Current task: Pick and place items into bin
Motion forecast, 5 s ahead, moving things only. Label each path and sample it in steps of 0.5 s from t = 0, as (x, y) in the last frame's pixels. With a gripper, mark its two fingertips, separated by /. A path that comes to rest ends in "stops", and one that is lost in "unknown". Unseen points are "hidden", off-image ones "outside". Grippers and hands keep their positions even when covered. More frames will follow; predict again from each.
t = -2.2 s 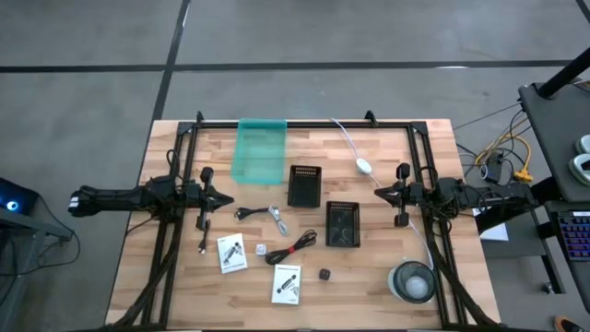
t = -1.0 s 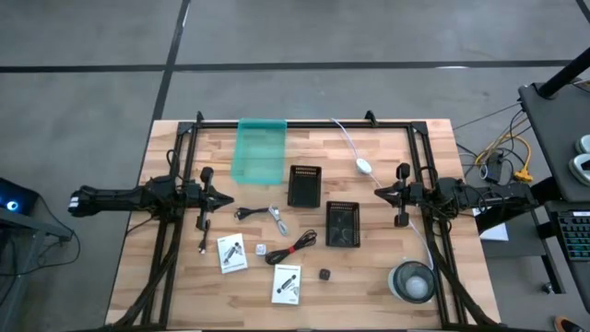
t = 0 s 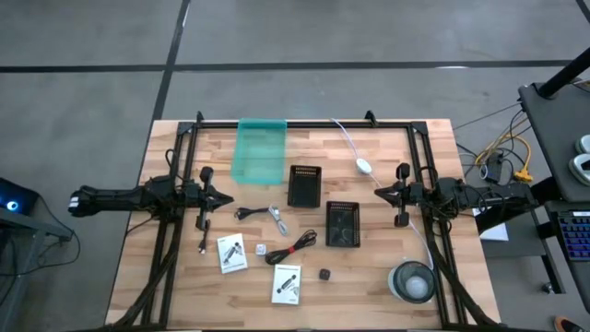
robot's left gripper: (234, 201)/(234, 201) (235, 196)/(234, 200) (238, 187)/(237, 201) (245, 183)/(244, 197) (257, 183)/(257, 197) (261, 182)/(260, 196) (268, 188)/(267, 201) stops
robot's right gripper: (373, 192)/(373, 192) (375, 191)/(375, 188) (381, 189)/(381, 178) (384, 187)/(383, 176) (369, 189)/(370, 177) (349, 198)/(348, 186) (333, 200)/(333, 187) (325, 212)/(324, 199) (325, 239)/(323, 226) (322, 264)/(318, 246) (325, 267)/(325, 248)

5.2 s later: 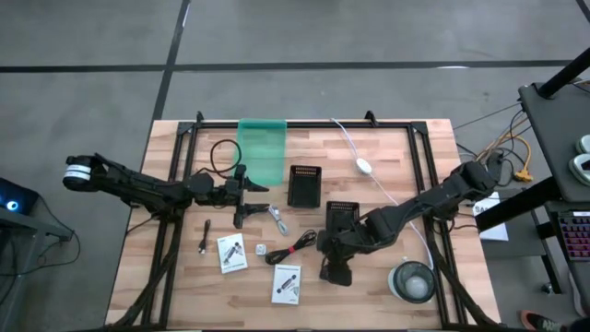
robot's right gripper: (324, 267)/(326, 248) (313, 262)/(318, 245) (309, 275)/(313, 258) (319, 293)/(320, 276) (321, 286)/(322, 269) (322, 284)/(324, 267) (322, 282)/(324, 266) (323, 281)/(324, 267) (323, 278)/(324, 270) (317, 274)/(319, 266) (312, 262)/(315, 254)

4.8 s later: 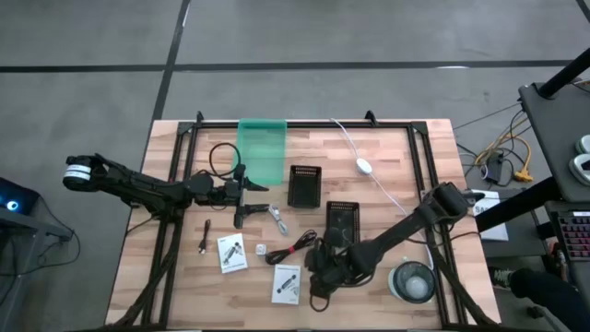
robot's left gripper: (269, 190)/(269, 203) (269, 190)/(269, 203) (269, 190)/(269, 203) (269, 190)/(269, 203) (269, 190)/(269, 203) (269, 190)/(269, 203) (269, 190)/(269, 203) (269, 190)/(269, 203) (269, 190)/(269, 203) (269, 190)/(269, 203) (269, 206)/(265, 219)
robot's right gripper: (311, 265)/(313, 257) (320, 254)/(322, 246) (336, 239)/(338, 231) (343, 237)/(344, 229) (347, 239)/(347, 231) (347, 239)/(347, 231) (346, 239)/(346, 231) (345, 241)/(345, 230) (335, 233)/(336, 224) (316, 255)/(314, 247) (324, 243)/(324, 237)

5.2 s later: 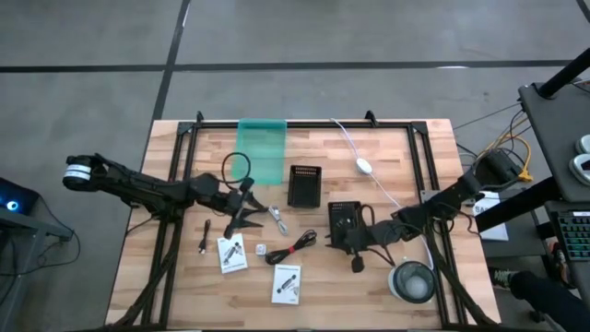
white and blue charger: (261, 250) (261, 250) (261, 250) (261, 250) (261, 250) (264, 245) (272, 231) (279, 218) (290, 214) (305, 208) (308, 209)
robot's left gripper: (269, 212)/(264, 226) (262, 231)/(253, 248) (260, 237)/(254, 255) (266, 244)/(261, 261) (268, 245)/(263, 261) (269, 247)/(267, 255) (273, 223)/(272, 232) (281, 213)/(280, 222) (293, 209)/(291, 218) (308, 203)/(306, 213) (311, 205)/(308, 215)
robot's right gripper: (324, 243)/(324, 238) (324, 243)/(324, 238) (324, 243)/(324, 238) (324, 243)/(324, 238) (324, 243)/(324, 238) (324, 243)/(323, 239) (318, 239)/(317, 236) (318, 211)/(319, 209) (310, 223)/(311, 212) (306, 219)/(308, 205) (306, 212)/(309, 200)

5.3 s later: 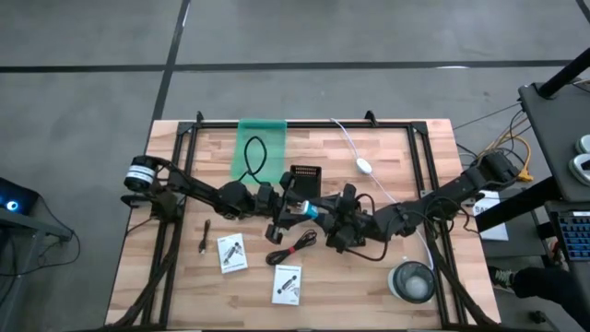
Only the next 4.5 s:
white and blue charger: (310, 209) (310, 204) (312, 200) (314, 196) (333, 197) (348, 197) hidden hidden hidden (350, 215)
robot's left gripper: (312, 202)/(309, 212) (312, 195)/(311, 204) (312, 194)/(311, 204) (313, 190)/(312, 203) (308, 193)/(306, 205) (297, 195)/(295, 207) (297, 195)/(295, 208) (297, 195)/(296, 208) (296, 197)/(294, 210) (298, 212)/(295, 223)
robot's right gripper: (307, 211)/(310, 200) (306, 211)/(309, 200) (307, 207)/(310, 197) (313, 197)/(316, 190) (327, 188)/(330, 182) (349, 206)/(351, 198) (347, 222)/(349, 215) (346, 217)/(350, 206) (332, 215)/(334, 204) (341, 238)/(339, 229)

